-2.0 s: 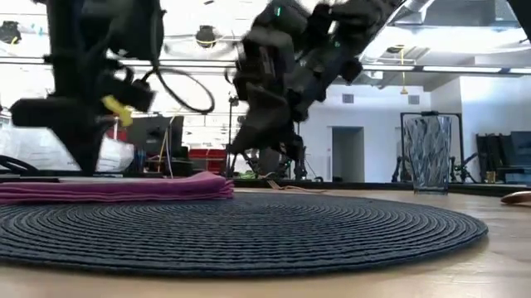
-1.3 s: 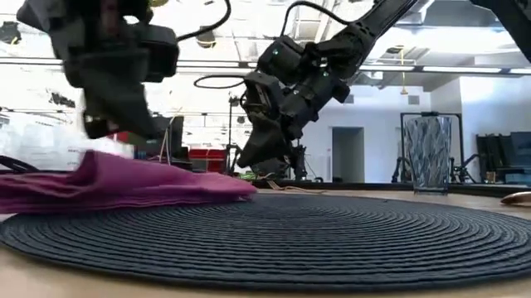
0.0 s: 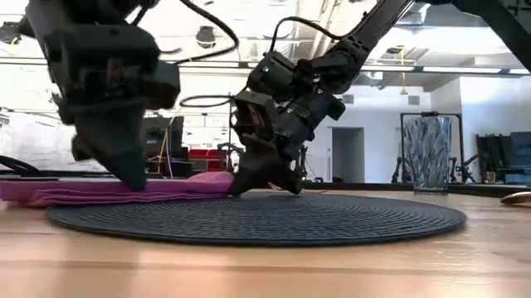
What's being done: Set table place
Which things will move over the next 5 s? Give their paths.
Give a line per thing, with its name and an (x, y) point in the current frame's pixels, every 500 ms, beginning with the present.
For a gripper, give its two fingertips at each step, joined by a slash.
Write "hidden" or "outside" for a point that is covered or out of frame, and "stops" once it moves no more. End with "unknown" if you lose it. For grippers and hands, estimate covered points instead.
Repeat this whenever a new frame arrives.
pink cloth napkin: (117, 190) (130, 194) (191, 193) (230, 192) (242, 194) (244, 196) (268, 198) (284, 199) (281, 199) (235, 200) (162, 200)
round dark woven placemat: (256, 219) (292, 242) (351, 234) (403, 222) (423, 219) (425, 219) (430, 218) (433, 217) (432, 217) (426, 217) (418, 217)
left gripper: (139, 190)/(80, 161) (165, 181)/(156, 167) (178, 190)/(172, 176) (285, 140)/(228, 141) (254, 154)/(217, 151) (187, 184)/(186, 175) (222, 166)/(193, 154) (272, 152)/(245, 147) (267, 175)/(257, 173) (222, 183)/(203, 176) (169, 171)/(134, 158)
right gripper: (231, 194)/(298, 193) (265, 204)/(332, 185) (300, 192)/(367, 178) (313, 174)/(375, 163) (314, 169)/(373, 159) (318, 178)/(373, 168) (321, 174)/(375, 163) (338, 178)/(393, 157) (365, 194)/(421, 164) (348, 189)/(404, 168) (302, 173)/(360, 166)

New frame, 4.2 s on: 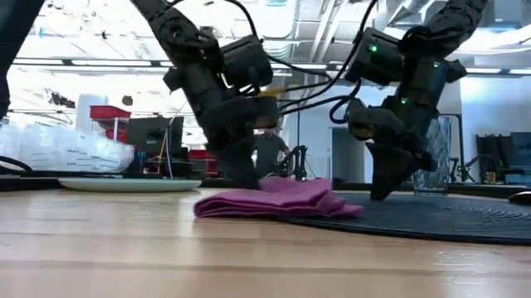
pink cloth napkin: (279, 199) (206, 200) (133, 201) (66, 201) (141, 202) (141, 202) (124, 204) (101, 204) stops
round dark woven placemat: (431, 218) (423, 217) (415, 217) (407, 216) stops
left gripper: (254, 190)/(245, 187) (201, 178)/(175, 169) (148, 166)/(106, 150) (102, 155)/(44, 134) (206, 177)/(149, 169) (135, 121)/(71, 121) (126, 214)/(63, 182) (136, 118)/(66, 114) (114, 179)/(104, 167) (128, 186)/(55, 156) (90, 192)/(39, 172)
right gripper: (375, 199)/(431, 169) (330, 183)/(387, 167) (284, 166)/(342, 166) (242, 150)/(300, 163) (280, 147)/(327, 142) (242, 161)/(300, 162) (224, 190)/(277, 183) (217, 160)/(267, 175) (213, 160)/(277, 164) (212, 210)/(278, 195) (211, 205)/(276, 193)

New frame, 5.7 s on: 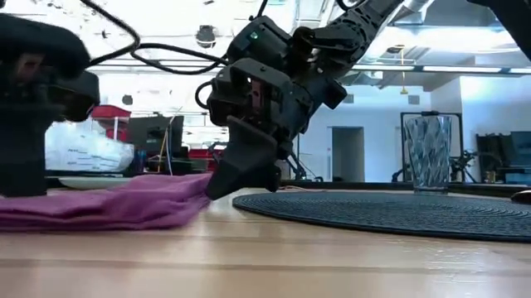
pink cloth napkin: (95, 205) (103, 207) (106, 208) (103, 207) (101, 207) (106, 206) (131, 207) (156, 209) (40, 203) (14, 194) (8, 191)
round dark woven placemat: (410, 215) (409, 216) (408, 217) (405, 217) (403, 217) (403, 216) stops
left gripper: (37, 201)/(17, 195) (100, 162)/(17, 162) (120, 152)/(15, 150) (145, 177)/(41, 175) (174, 185)/(75, 181) (187, 175)/(99, 164) (186, 167)/(106, 158) (184, 159)/(113, 151) (17, 195)/(22, 184) (6, 155)/(12, 141) outside
right gripper: (210, 197)/(274, 190) (217, 182)/(275, 180) (218, 196)/(277, 190) (213, 207)/(276, 200) (211, 205)/(276, 199) (217, 202)/(279, 195) (236, 187)/(288, 177) (256, 172)/(296, 159) (299, 186)/(309, 177) (288, 152)/(331, 143) (306, 144)/(347, 131)

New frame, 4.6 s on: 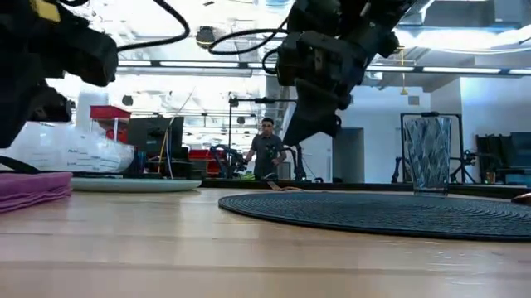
round dark woven placemat: (399, 215) (399, 215) (398, 218) (319, 232) (233, 223) stops
left gripper: (3, 147)/(10, 132) outside (58, 26)/(46, 18) (131, 39)/(60, 63) (190, 43)/(119, 64) (233, 62)/(165, 89) (276, 81)/(211, 115) (276, 82)/(210, 116) (276, 83)/(208, 117) (274, 86)/(207, 119) (273, 89)/(205, 120)
right gripper: (286, 145)/(335, 136) (310, 144)/(350, 130) (361, 199)/(368, 193) (289, 201)/(339, 189) (257, 72)/(305, 79) outside outside outside outside outside outside

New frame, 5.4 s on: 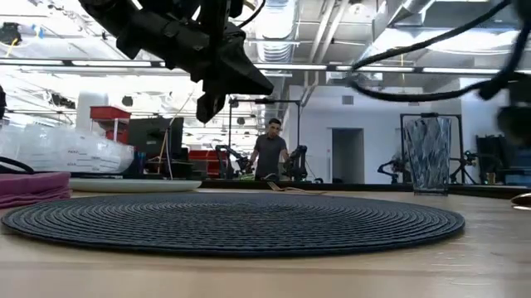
copper spoon: (527, 199) (513, 199) (499, 199) (485, 199) stops
left gripper: (272, 91)/(203, 122) (294, 84)/(222, 118) (315, 77)/(241, 115) (337, 70)/(260, 111) (346, 65)/(263, 108) (347, 65)/(263, 108) (347, 64)/(263, 107) (346, 66)/(263, 107) (336, 79)/(262, 110) (301, 110)/(260, 120) (267, 141)/(257, 129)

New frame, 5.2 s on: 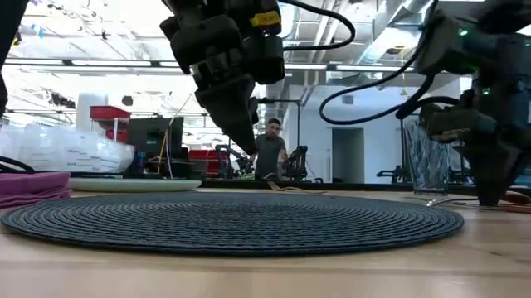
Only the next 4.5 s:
round dark woven placemat: (232, 223) (230, 222) (228, 222) (227, 222) (227, 222) (227, 222) (188, 224) (170, 222) (181, 216) (181, 216)
copper spoon: (485, 199) (448, 196) (411, 194) (396, 193) stops
left gripper: (253, 154)/(256, 132) (259, 153)/(259, 134) (266, 152)/(262, 136) (283, 142)/(257, 133) (296, 150)/(257, 144) (307, 147)/(273, 145) (228, 175)/(223, 170) (225, 170)/(215, 163) (298, 130)/(258, 127) (307, 129)/(264, 127)
right gripper: (486, 205)/(495, 199) (450, 199)/(458, 193) (414, 193)/(421, 186) (411, 193)/(420, 188) (422, 195)/(432, 190) (483, 171)/(492, 165) (520, 153)/(529, 149) (517, 169)/(528, 163) (502, 191)/(514, 184) (450, 200)/(460, 195)

